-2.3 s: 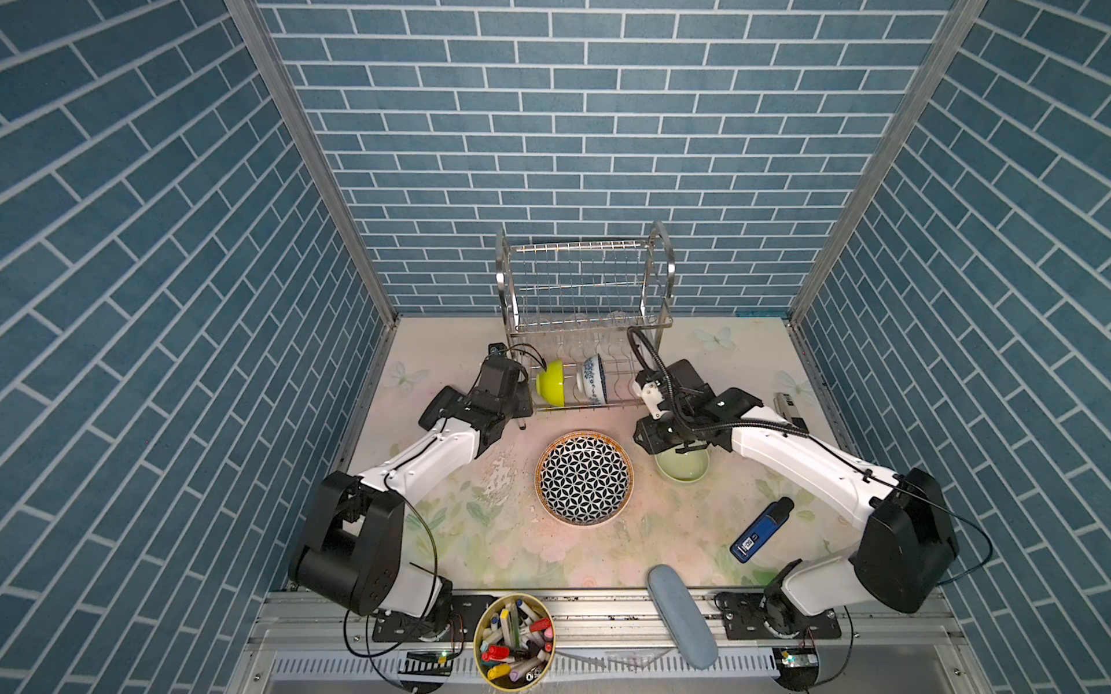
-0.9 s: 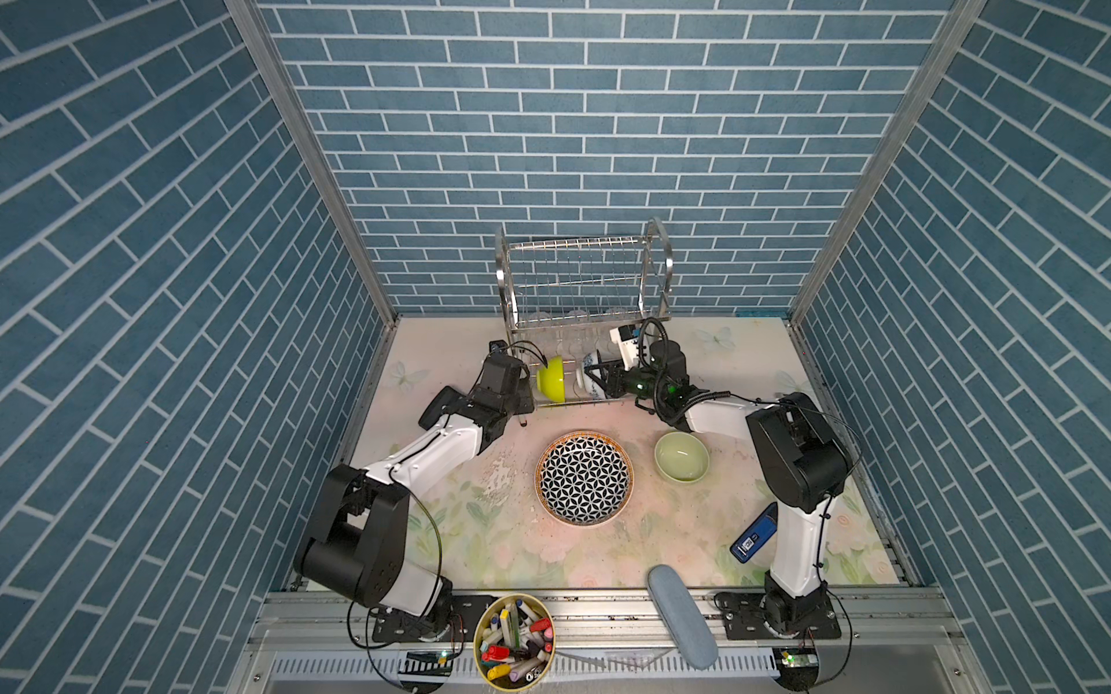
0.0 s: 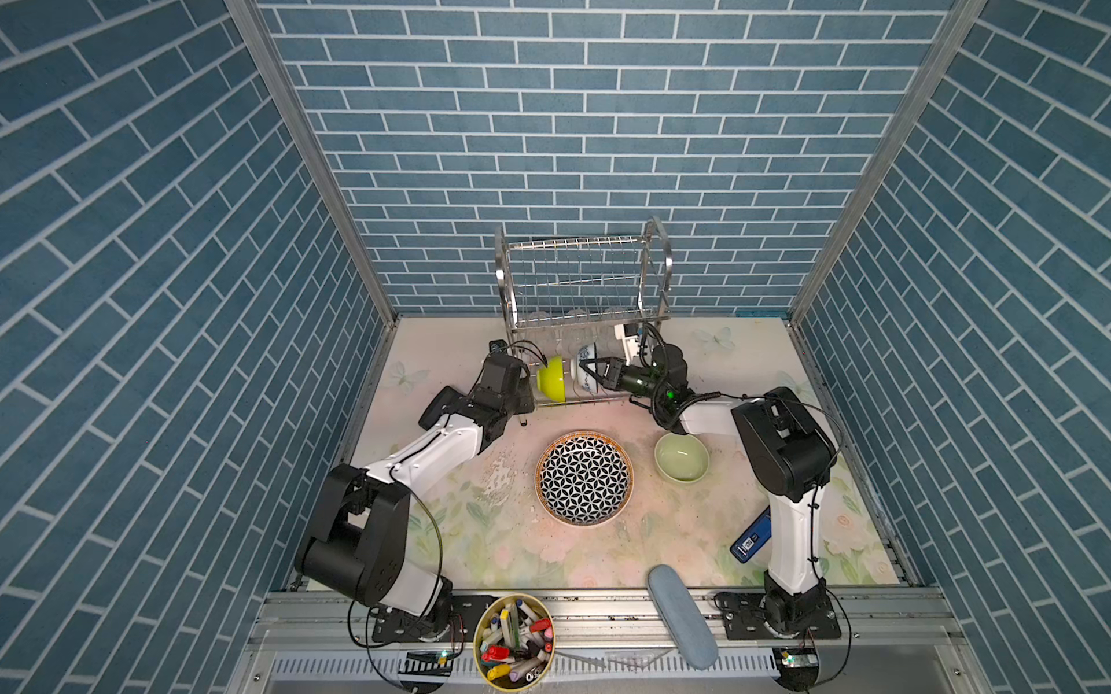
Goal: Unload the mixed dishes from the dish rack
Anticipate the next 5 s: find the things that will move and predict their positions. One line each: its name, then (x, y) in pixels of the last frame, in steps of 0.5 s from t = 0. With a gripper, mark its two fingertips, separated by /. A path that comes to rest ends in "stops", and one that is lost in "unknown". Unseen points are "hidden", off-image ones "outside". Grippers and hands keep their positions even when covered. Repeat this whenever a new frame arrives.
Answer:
blue and white bowl: (585, 368) (588, 369) (593, 374) (623, 409) (673, 450) (683, 455) stops
robot's right gripper: (581, 362)/(582, 363) (585, 360)/(585, 360) (591, 365)/(592, 366) (595, 409)/(597, 409) (644, 446)/(647, 445) (660, 457)/(663, 455) (655, 458)/(658, 456) (657, 465)/(660, 464) (653, 468)/(664, 462) (641, 449)/(662, 441) (595, 413)/(613, 406)

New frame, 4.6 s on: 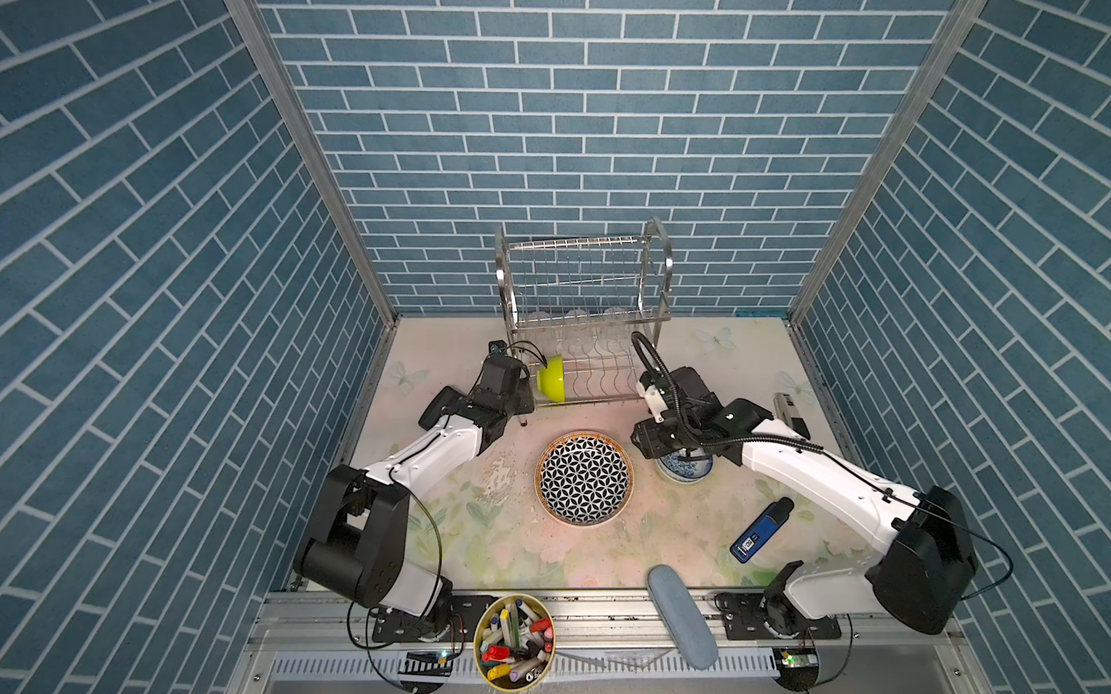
robot's right gripper: (633, 440)/(656, 431) (587, 409)/(604, 402) (558, 386)/(570, 380) (549, 375)/(561, 369) (543, 370)/(548, 369) (543, 371)/(546, 371) (543, 372)/(546, 372) (544, 370)/(546, 371) (543, 357)/(545, 358) (551, 363)/(552, 363) (556, 367)/(557, 368)

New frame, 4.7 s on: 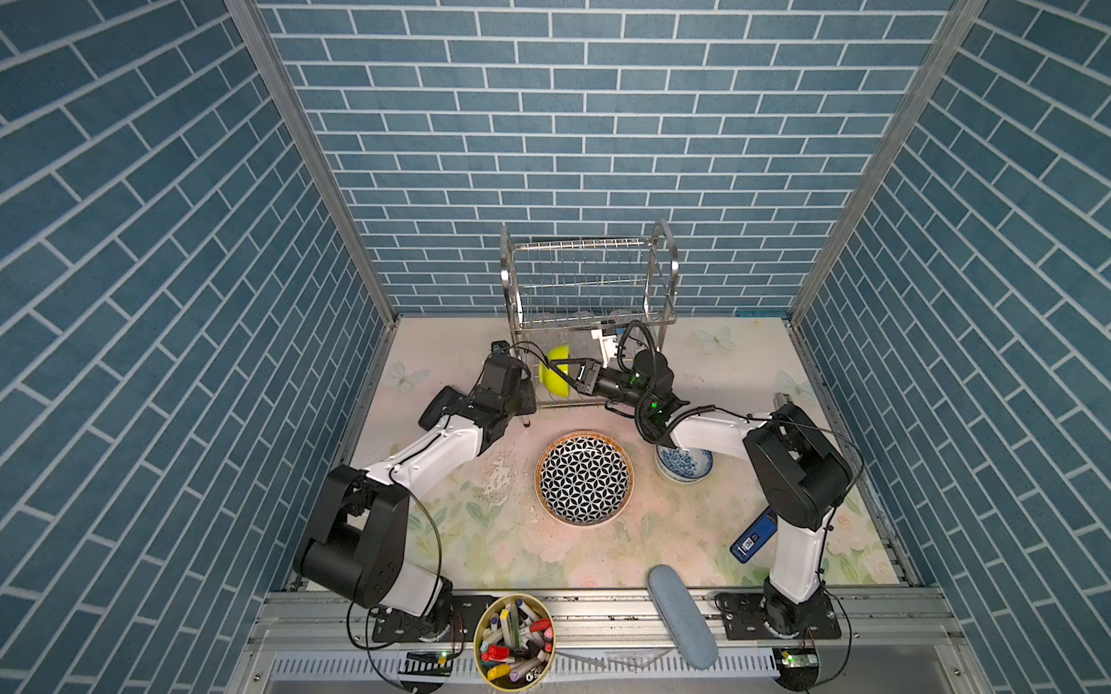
lime green bowl: (555, 371) (570, 396) (585, 422) (632, 443) (690, 459) stops
robot's right gripper: (552, 363)/(553, 363) (559, 381)/(560, 382) (571, 417)/(573, 417) (613, 452)/(615, 451) (662, 454)/(665, 453) (662, 452)/(665, 451) (658, 456)/(661, 455) (656, 458)/(665, 455) (656, 451)/(676, 445) (633, 425)/(655, 416) (591, 414)/(612, 403)

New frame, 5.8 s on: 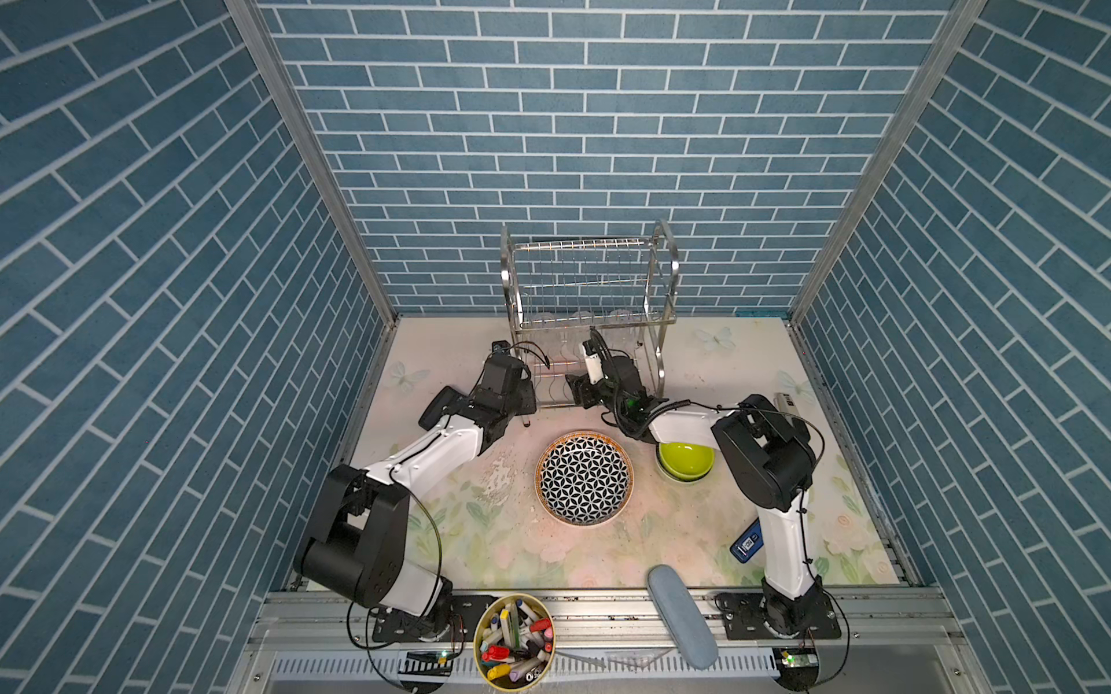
clear glass cup: (581, 328) (581, 328) (581, 328) (581, 328) (581, 327) (580, 328) (580, 333) (578, 348) (576, 357) (578, 363) (580, 372)
robot's right gripper: (567, 377)/(590, 366) (565, 357)/(592, 345) (565, 348)/(591, 337) (563, 340)/(593, 329) (560, 328)/(593, 317) (562, 321)/(589, 312) (567, 325)/(593, 318) (564, 342)/(589, 335) (565, 344)/(589, 342) (565, 348)/(585, 354) (568, 353)/(582, 362)

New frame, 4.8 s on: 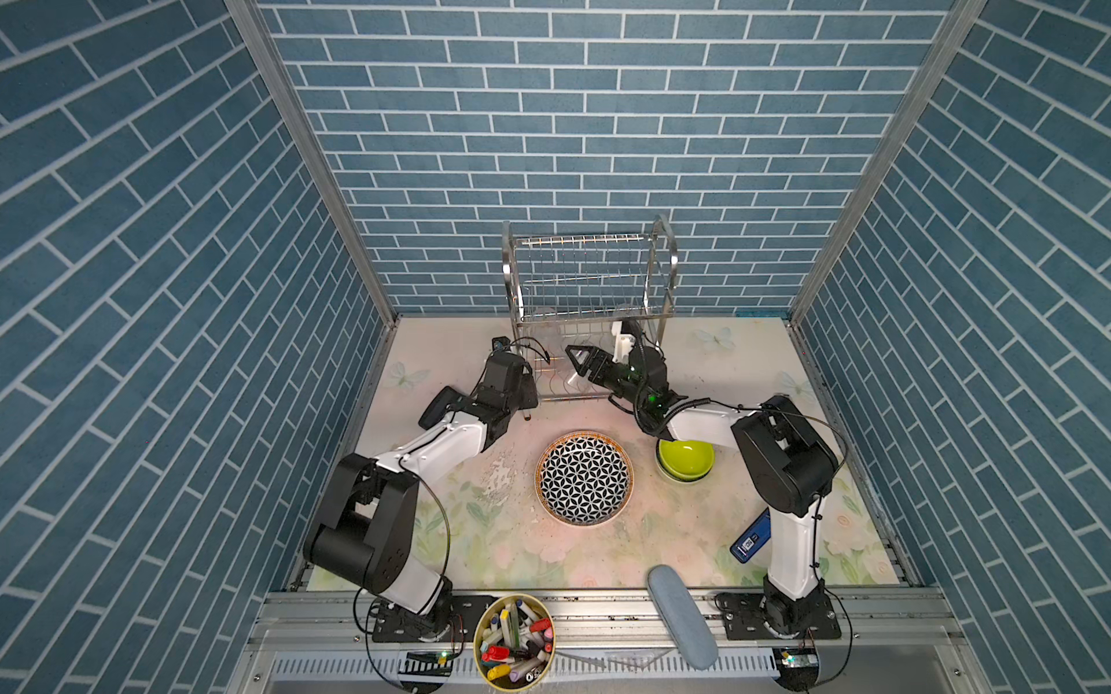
clear glass cup: (580, 368) (581, 377) (584, 380) (589, 374) (592, 367) (595, 361) (594, 359) (556, 385) (520, 415) (504, 439) (505, 449)
robot's left gripper: (519, 383)/(524, 382) (507, 399)/(528, 395) (504, 400)/(532, 392) (547, 390)/(570, 382) (578, 376)/(593, 370) (594, 369)/(597, 368) (593, 367)/(596, 366) (569, 377)/(571, 377) (532, 409)/(535, 409) (517, 439)/(519, 439) (522, 456)/(525, 456)
robot's right gripper: (568, 348)/(584, 356) (565, 362)/(579, 371) (573, 359)/(585, 368) (576, 351)/(586, 361) (580, 344)/(585, 357) (583, 335)/(585, 350) (583, 332)/(583, 349) (581, 347)/(589, 361) (584, 355)/(600, 366) (589, 358)/(609, 367) (590, 363)/(611, 372)

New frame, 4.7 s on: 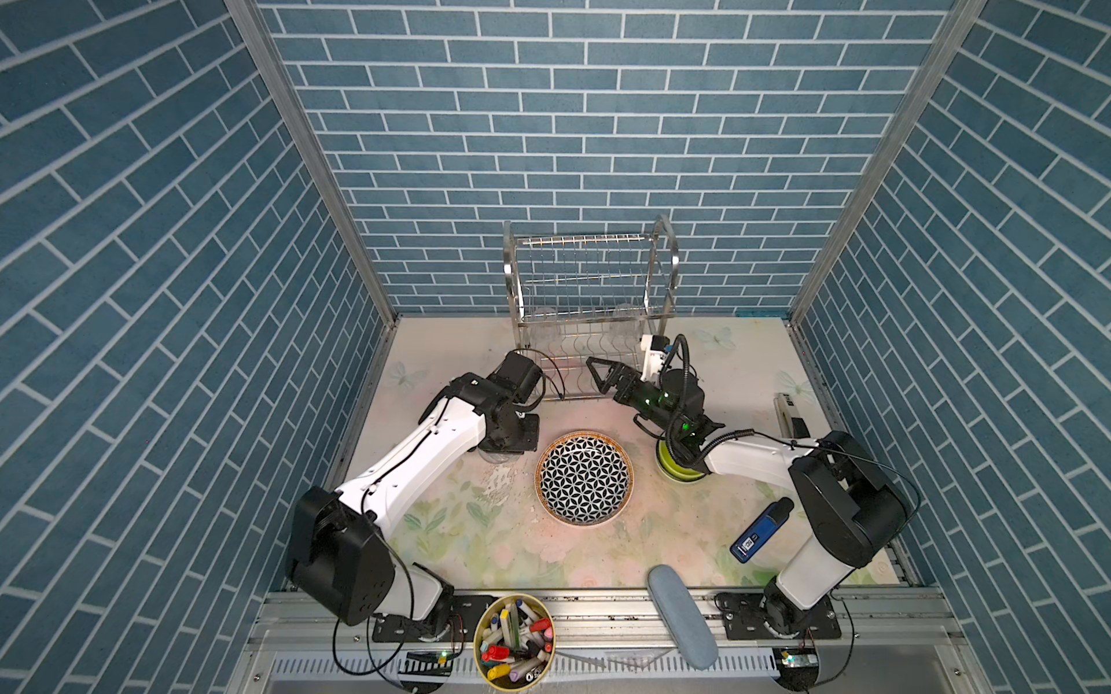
robot's left gripper: (519, 445)/(522, 445) (526, 455)/(529, 455) (529, 456)/(533, 457) (525, 455)/(537, 456) (497, 411)/(529, 411) (492, 393)/(537, 389) (503, 388)/(530, 383) (519, 379)/(527, 377) (526, 376)/(528, 376) (518, 375)/(537, 371) (526, 369)/(533, 367)
robot's right gripper: (589, 361)/(609, 369) (590, 364)/(611, 373) (592, 364)/(613, 373) (593, 364)/(614, 373) (561, 378)/(593, 370) (547, 374)/(580, 358) (550, 360)/(583, 345) (552, 358)/(584, 345) (552, 350)/(583, 339) stops

